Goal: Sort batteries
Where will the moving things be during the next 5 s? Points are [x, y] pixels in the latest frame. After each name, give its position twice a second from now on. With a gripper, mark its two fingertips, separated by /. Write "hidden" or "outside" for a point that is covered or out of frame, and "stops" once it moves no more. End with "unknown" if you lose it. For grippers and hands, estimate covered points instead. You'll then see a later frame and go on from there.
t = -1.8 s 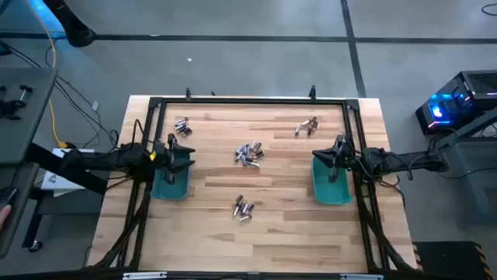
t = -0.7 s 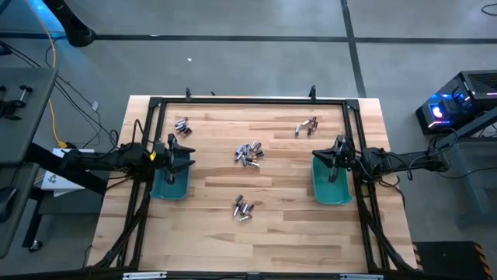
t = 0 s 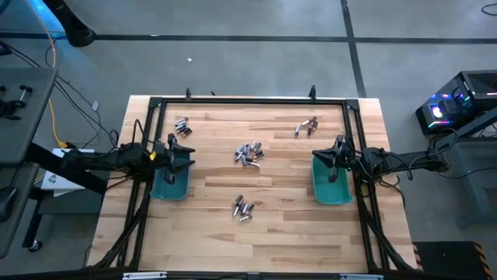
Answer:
black and copper battery: [310, 131] [310, 131] [310, 131] [310, 131] [310, 131] [310, 131] [310, 131] [309, 131] [313, 129] [317, 133] [321, 162]
robot's left gripper: [195, 152]/[195, 162] [195, 152]/[195, 161] [193, 149]/[192, 158] [192, 148]/[191, 158] [192, 148]/[191, 158] [192, 147]/[191, 156] [191, 142]/[192, 151] stops
robot's right gripper: [312, 152]/[312, 152] [313, 150]/[313, 150] [366, 107]/[366, 107] [340, 88]/[340, 88] [314, 107]/[315, 107] [311, 132]/[320, 131] [305, 131]/[313, 131] [305, 132]/[310, 132] [310, 132]/[311, 132] [314, 132]/[314, 132] [323, 167]/[324, 167]

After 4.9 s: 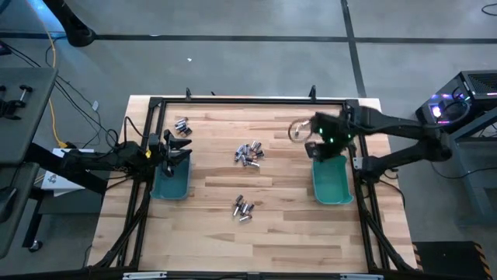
black and copper battery: [321, 158] [321, 177] [319, 177] [316, 173] stops
black and copper battery: hidden [313, 121] [313, 121] [313, 121] [313, 121] hidden hidden [313, 121] hidden [301, 114] [298, 111]
silver battery: [306, 123] [306, 123] [306, 123] [306, 123] [306, 123] [306, 123] [306, 123] [306, 123] [301, 121] [291, 116] [281, 110]
robot's right gripper: [320, 160]/[320, 160] [321, 181]/[321, 181] [317, 174]/[317, 174] [315, 172]/[318, 172] [315, 173]/[321, 174] [321, 169]/[328, 168] [313, 126]/[318, 123] [320, 128]/[323, 124] [314, 124]/[320, 123] [311, 125]/[314, 121] [308, 117]/[309, 112]

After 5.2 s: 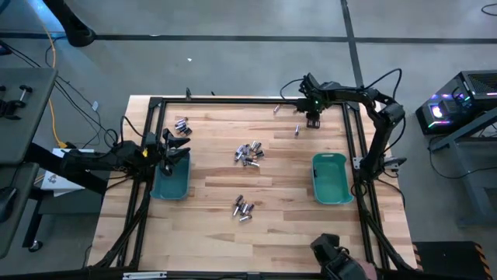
black and copper battery: hidden hidden [316, 132] [324, 158] [322, 165] [321, 172] [318, 173] stops
robot's right gripper: [309, 117]/[309, 114] [309, 120]/[309, 119] [314, 131]/[315, 130] [325, 166]/[326, 166] [323, 176]/[324, 176] [320, 171]/[322, 171] [316, 171]/[321, 172] [323, 174]/[330, 174] [303, 120]/[309, 116] [296, 116]/[297, 110] [296, 113]/[297, 107]

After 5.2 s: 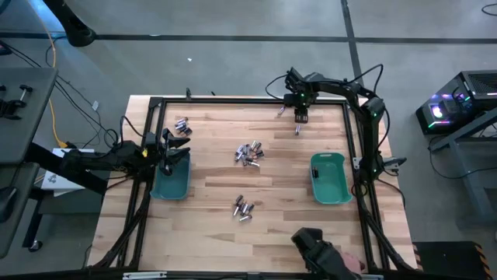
black and copper battery: hidden hidden [301, 132] [318, 164] [324, 177] [322, 174] stops
silver battery: [297, 131] [293, 135] [287, 138] [278, 139] [271, 139] stops
robot's right gripper: [297, 115]/[298, 111] [295, 125]/[295, 124] [295, 126]/[295, 126] [318, 168]/[319, 168] [320, 174]/[321, 174] [322, 170]/[323, 170] [318, 170]/[321, 170] [324, 174]/[329, 173] [296, 123]/[299, 122] [277, 108]/[285, 108] [274, 106]/[282, 107]

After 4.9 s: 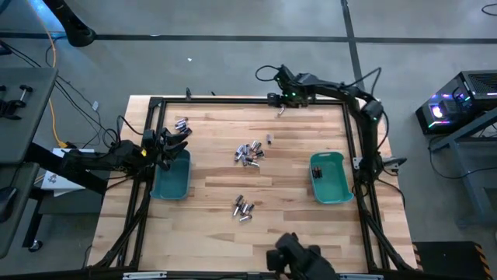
silver battery: [281, 112] [280, 111] [273, 114] [269, 115] hidden [249, 111] [233, 116] [229, 121] [227, 119] [222, 122] [217, 124]
robot's left gripper: [187, 135]/[187, 143] [188, 136]/[187, 143] [188, 136]/[187, 143] [187, 135]/[187, 142] [187, 136]/[184, 140] [175, 120]/[169, 120] [188, 110]/[188, 113] [224, 103]/[226, 111] [229, 110]/[231, 118] [232, 115]/[232, 117] [229, 117]/[229, 119]
robot's right gripper: [276, 107]/[285, 107] [276, 110]/[283, 110] [271, 112]/[277, 111] [264, 119]/[269, 117] [267, 119]/[268, 119] [251, 116]/[251, 116] [235, 122]/[235, 121] [233, 128]/[233, 128] [232, 125]/[232, 124] [232, 125]/[232, 124] [233, 116]/[233, 111]

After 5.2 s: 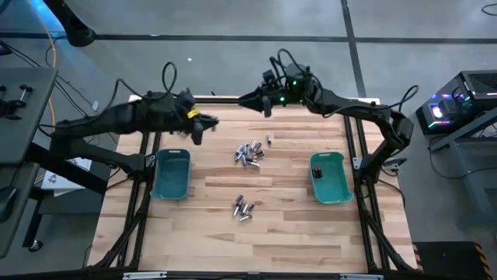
silver battery: [269, 140] [269, 140] [269, 140] [269, 140] [269, 140] hidden hidden hidden hidden [252, 135] [240, 137]
robot's left gripper: [216, 122]/[216, 123] [175, 168]/[177, 168] [178, 172]/[179, 172] [181, 170]/[183, 170] [179, 170]/[187, 170] [183, 163]/[191, 163] [188, 145]/[196, 145] [194, 136]/[201, 138] [207, 126]/[212, 132] [229, 133]/[233, 143] [236, 130]/[240, 141]
robot's right gripper: [239, 103]/[240, 99] [247, 108]/[248, 103] [247, 110]/[247, 104] [246, 110]/[247, 104] [247, 109]/[248, 104] [269, 128]/[274, 124] [269, 141]/[275, 138] [267, 145]/[272, 143] [269, 141]/[270, 140] [251, 136]/[251, 135] [246, 139]/[246, 138]

